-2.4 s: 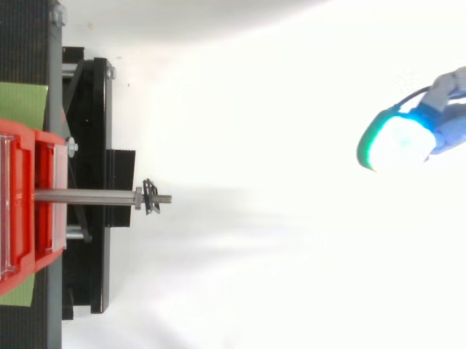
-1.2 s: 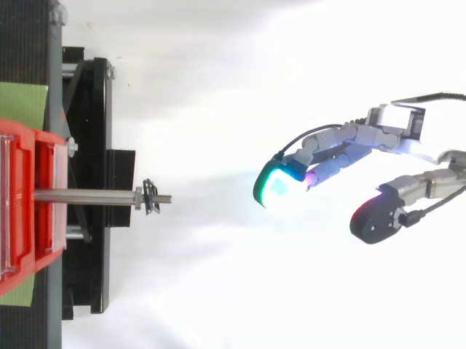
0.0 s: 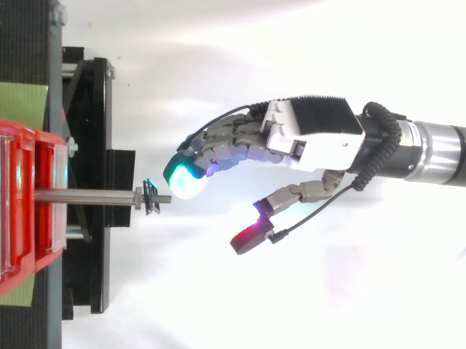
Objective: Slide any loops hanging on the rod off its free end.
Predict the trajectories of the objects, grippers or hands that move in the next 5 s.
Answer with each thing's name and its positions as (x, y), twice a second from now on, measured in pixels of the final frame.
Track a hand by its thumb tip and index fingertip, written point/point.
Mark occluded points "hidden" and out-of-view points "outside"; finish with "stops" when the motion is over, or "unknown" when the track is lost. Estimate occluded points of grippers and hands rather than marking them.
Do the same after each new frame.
five-fingered robot hand: (231, 238)/(181, 189) (217, 236)/(162, 183) (204, 233)/(143, 177) (202, 215)/(145, 170) (202, 206)/(147, 168) (204, 211)/(149, 175) (200, 219)/(156, 184) (188, 224)/(142, 185) (185, 223)/(139, 185) (184, 224)/(139, 187) (185, 221)/(140, 190)

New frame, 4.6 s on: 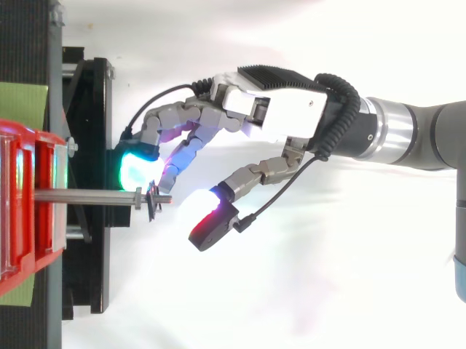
five-fingered robot hand: (183, 225)/(138, 188) (185, 220)/(140, 190) (174, 238)/(120, 208) (172, 241)/(126, 217) (176, 237)/(132, 215) (178, 226)/(136, 204) (175, 213)/(143, 193) (169, 209)/(143, 201) (168, 209)/(143, 208) (170, 208)/(144, 210) (172, 205)/(146, 208)

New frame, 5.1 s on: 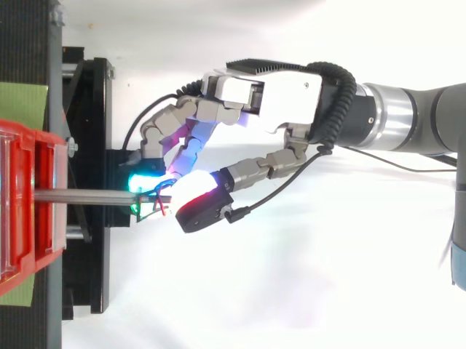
black rectangular loop: (149, 203) (164, 195) (174, 186) (206, 174) (227, 157) (227, 148) (224, 141) (222, 135) (228, 142) (233, 150) (235, 154)
black rectangular loop: (159, 198) (171, 191) (181, 182) (214, 168) (231, 153) (228, 143) (223, 134) (218, 126) (227, 135) (236, 145) (239, 151)
black rectangular loop: (164, 196) (175, 189) (185, 181) (217, 168) (234, 154) (228, 145) (219, 136) (212, 128) (224, 136) (236, 144) (241, 148)
five-fingered robot hand: (173, 204)/(147, 207) (183, 196)/(161, 203) (192, 189)/(170, 195) (227, 176)/(201, 183) (243, 166)/(222, 173) (242, 159)/(224, 167) (239, 152)/(222, 161) (237, 147)/(221, 156) (238, 154)/(220, 155) (239, 162)/(220, 155) (239, 164)/(219, 154)

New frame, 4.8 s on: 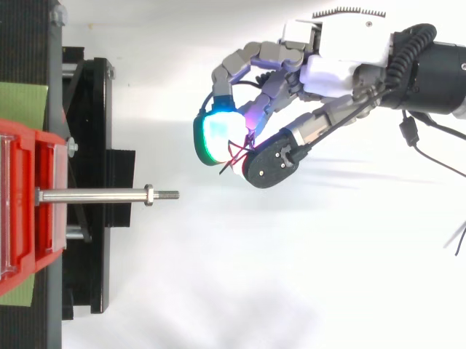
black rectangular loop: (237, 153) (232, 155) (231, 156) (233, 135) (228, 132) (225, 130) (225, 131) (230, 133) (231, 139) (245, 149) (250, 148)
black rectangular loop: (241, 151) (237, 152) (235, 152) (246, 138) (244, 123) (242, 114) (242, 114) (245, 117) (246, 123) (259, 134) (237, 123)
black rectangular loop: (242, 148) (239, 148) (237, 148) (251, 139) (248, 126) (245, 118) (245, 119) (248, 121) (249, 127) (262, 138) (239, 136)
five-fingered robot hand: (240, 166)/(220, 154) (237, 163)/(218, 155) (237, 163)/(217, 156) (229, 128)/(218, 156) (231, 138)/(218, 156) (233, 144)/(219, 156) (237, 147)/(220, 157) (235, 157)/(221, 160) (233, 165)/(221, 165) (247, 175)/(238, 174) (252, 175)/(242, 172)

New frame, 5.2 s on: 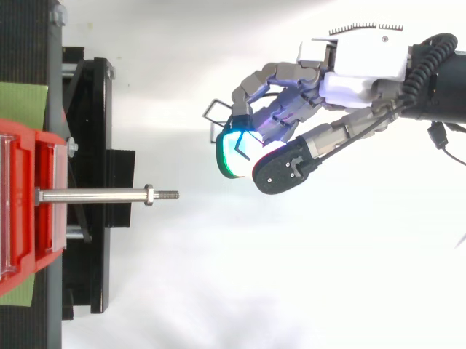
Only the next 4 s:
black rectangular loop: (218, 113) (208, 115) stops
black rectangular loop: (220, 132) (189, 121) stops

